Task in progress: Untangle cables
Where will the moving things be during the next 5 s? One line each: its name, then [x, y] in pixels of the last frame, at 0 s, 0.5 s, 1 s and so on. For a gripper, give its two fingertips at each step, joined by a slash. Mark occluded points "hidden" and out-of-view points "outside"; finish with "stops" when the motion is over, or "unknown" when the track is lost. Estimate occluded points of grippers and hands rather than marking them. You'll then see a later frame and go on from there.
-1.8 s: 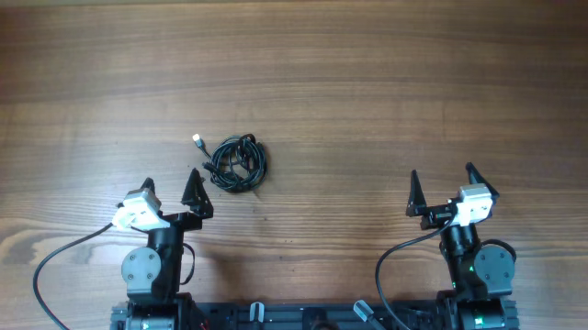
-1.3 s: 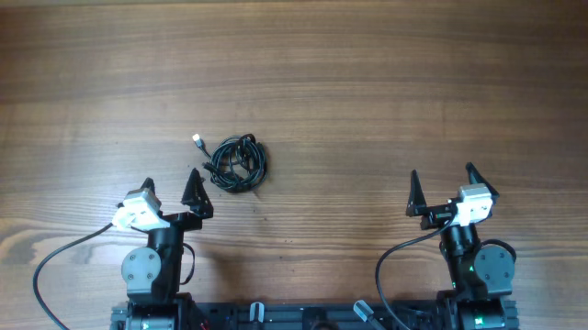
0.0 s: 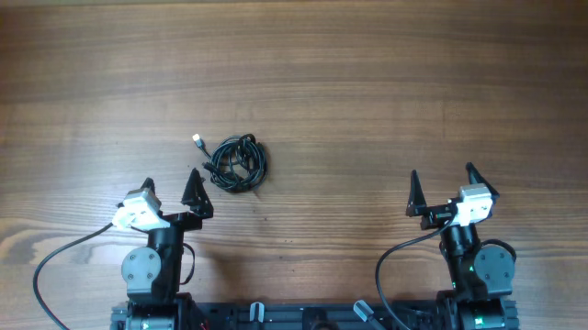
robot's left gripper: [152, 179]/[195, 171] [152, 179]/[195, 171] [152, 179]/[195, 171] [152, 179]/[195, 171] [152, 179]/[195, 171] [152, 179]/[195, 171] [152, 179]/[195, 171] [152, 179]/[195, 171] [152, 179]/[195, 171] [131, 163]/[179, 161] [130, 163]/[176, 160]

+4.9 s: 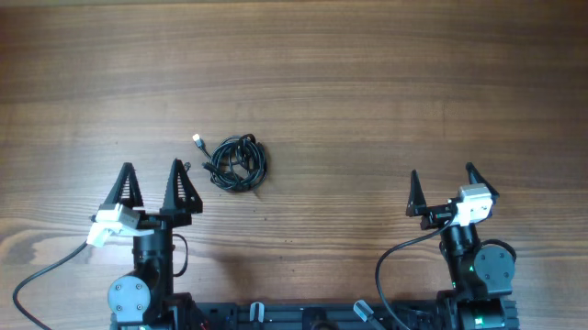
robot's left gripper: [130, 163]/[176, 160] [138, 164]/[182, 161] [149, 155]/[194, 142] [224, 151]/[233, 146] [251, 144]/[255, 143] [247, 159]/[258, 157] [250, 114]/[250, 114] [245, 162]/[245, 162] [224, 124]/[263, 117] [223, 161]/[263, 157] [225, 140]/[270, 133]

